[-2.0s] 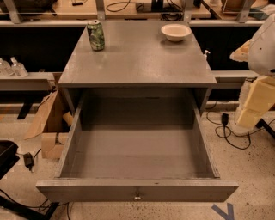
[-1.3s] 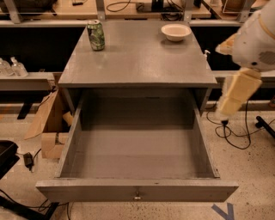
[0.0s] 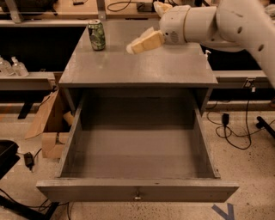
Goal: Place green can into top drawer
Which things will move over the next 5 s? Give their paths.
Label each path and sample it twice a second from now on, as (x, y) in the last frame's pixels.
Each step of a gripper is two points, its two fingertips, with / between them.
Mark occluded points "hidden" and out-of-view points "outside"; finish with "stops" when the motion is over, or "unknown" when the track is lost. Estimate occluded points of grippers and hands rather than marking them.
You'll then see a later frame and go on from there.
robot gripper with yellow fingers: (129, 49)/(155, 4) (126, 44)/(155, 0) (123, 43)/(152, 1) (108, 39)/(137, 5) (92, 39)/(121, 9) (84, 41)/(112, 15) (80, 41)/(107, 19) (82, 35)/(94, 24) (83, 30)/(89, 24) (81, 31)/(87, 25) (85, 30)/(90, 23)

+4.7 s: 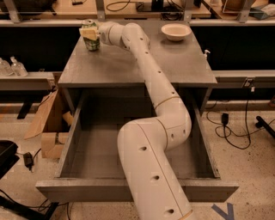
green can: (91, 35) (96, 32) (102, 29) hidden hidden hidden (134, 52) (129, 96) (127, 103) (124, 111) (121, 119)
robot gripper with yellow fingers: (81, 31)/(87, 25) (86, 29)/(92, 23) (92, 26)/(97, 20) outside outside outside (118, 47)/(125, 36) (114, 93)/(123, 82) (113, 101)/(121, 89) (111, 110)/(120, 98) (109, 120)/(117, 107)

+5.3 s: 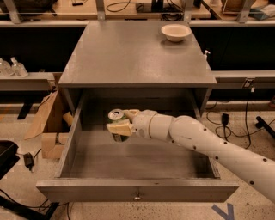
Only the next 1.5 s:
green can: (119, 125) (116, 129) (113, 132) (115, 130)
robot gripper with yellow fingers: (108, 127)/(116, 113) (106, 130)/(113, 116) (104, 134)/(111, 120) (105, 131)/(113, 118)

